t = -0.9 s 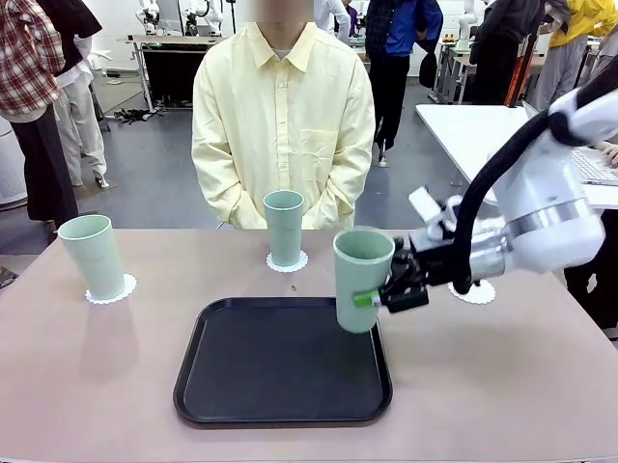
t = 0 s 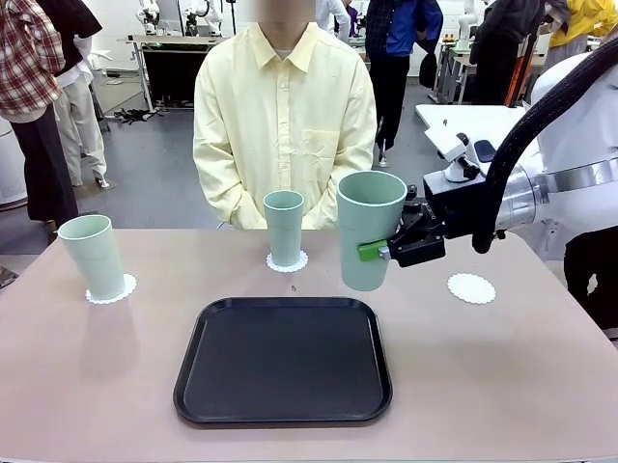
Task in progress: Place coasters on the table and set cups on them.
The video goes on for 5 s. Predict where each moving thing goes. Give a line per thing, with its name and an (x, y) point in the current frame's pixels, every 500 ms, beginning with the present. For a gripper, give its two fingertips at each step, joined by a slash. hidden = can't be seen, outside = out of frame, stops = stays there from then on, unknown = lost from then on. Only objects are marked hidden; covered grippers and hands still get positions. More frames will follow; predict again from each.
pale green cup: (369, 230) (472, 189) (516, 183) (513, 188) (501, 211) (492, 229) (490, 241) (487, 251) (483, 253) stops
robot's right gripper: (354, 221)/(360, 251) (463, 183)/(462, 201) (503, 179)/(501, 194) (503, 179)/(501, 194) (484, 208)/(485, 224) (483, 222)/(483, 239) (480, 235)/(481, 252) (475, 245)/(477, 262) (471, 247)/(472, 264) stops

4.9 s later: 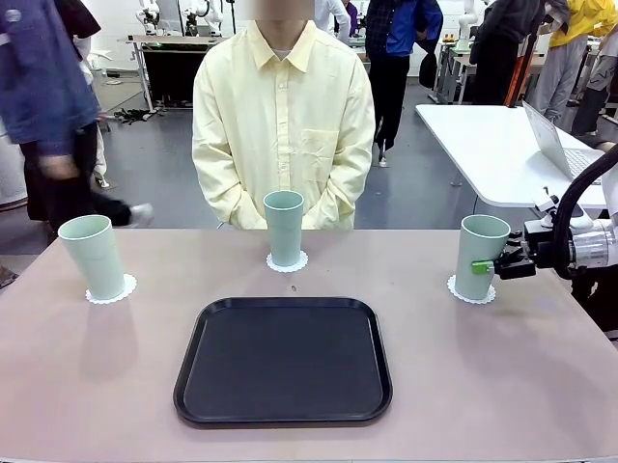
robot's right gripper: (470, 248)/(472, 268) (479, 260)/(483, 282) (508, 267)/(509, 288) (556, 241)/(543, 256) (578, 212)/(556, 237) (574, 216)/(550, 242) (579, 213)/(555, 240) (578, 213)/(554, 240) outside outside outside

